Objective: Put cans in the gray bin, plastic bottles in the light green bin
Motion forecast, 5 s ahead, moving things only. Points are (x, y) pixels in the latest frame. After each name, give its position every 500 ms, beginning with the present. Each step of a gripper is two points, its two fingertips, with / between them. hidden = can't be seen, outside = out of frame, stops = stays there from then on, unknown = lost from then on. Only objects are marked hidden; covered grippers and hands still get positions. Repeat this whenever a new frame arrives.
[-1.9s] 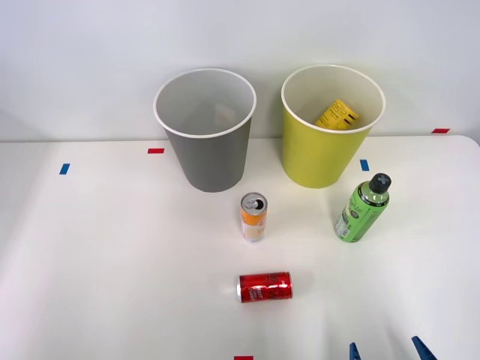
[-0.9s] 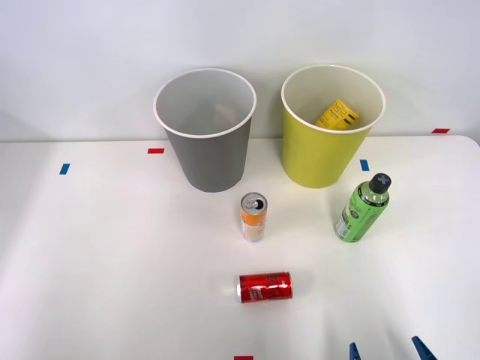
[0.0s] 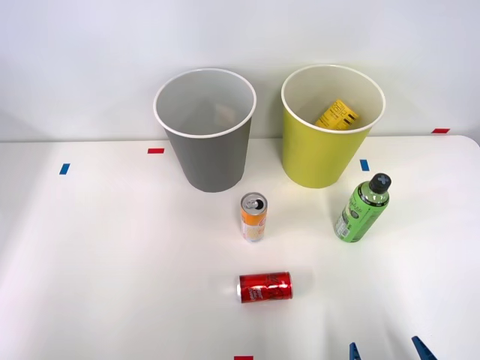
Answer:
robot's right gripper: (356, 347)/(413, 341) (356, 347)/(413, 341) (356, 347)/(413, 341) (356, 347)/(413, 341) (356, 347)/(413, 341) (356, 348)/(412, 344) (361, 305)/(422, 304) (353, 266)/(410, 268) (350, 229)/(404, 233) (349, 213)/(402, 217) (347, 204)/(398, 208)

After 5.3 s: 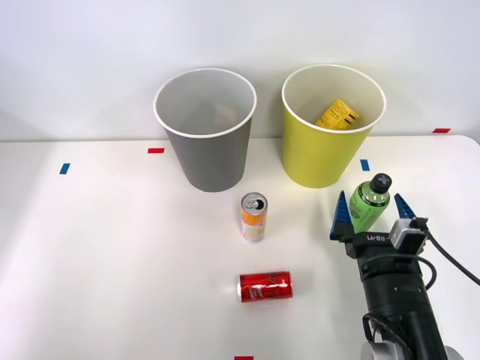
green plastic bottle with black cap: (363, 209) (364, 210) (369, 215) (369, 222) (360, 185) (348, 129) (337, 73) (332, 81) (327, 89) (320, 103) (306, 127)
robot's right gripper: (345, 194)/(395, 197) (349, 192)/(389, 193) (367, 196)/(375, 197) (368, 204)/(376, 204) (354, 181)/(364, 181) (349, 112)/(358, 112) (333, 45)/(343, 46) (347, 13)/(356, 14) (340, 15)/(348, 16) (314, 14)/(369, 14) (316, 55)/(371, 52)

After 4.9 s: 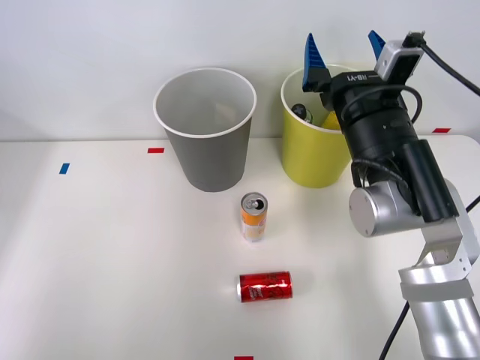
robot's right gripper: (314, 37)/(370, 35) (327, 93)/(386, 89) (345, 165)/(404, 163) (356, 222)/(417, 221) (361, 240)/(424, 237) (364, 267)/(426, 263) (358, 290)/(417, 286) (349, 296)/(403, 291) (353, 325)/(407, 319) (353, 340)/(410, 334) (356, 336)/(415, 332)

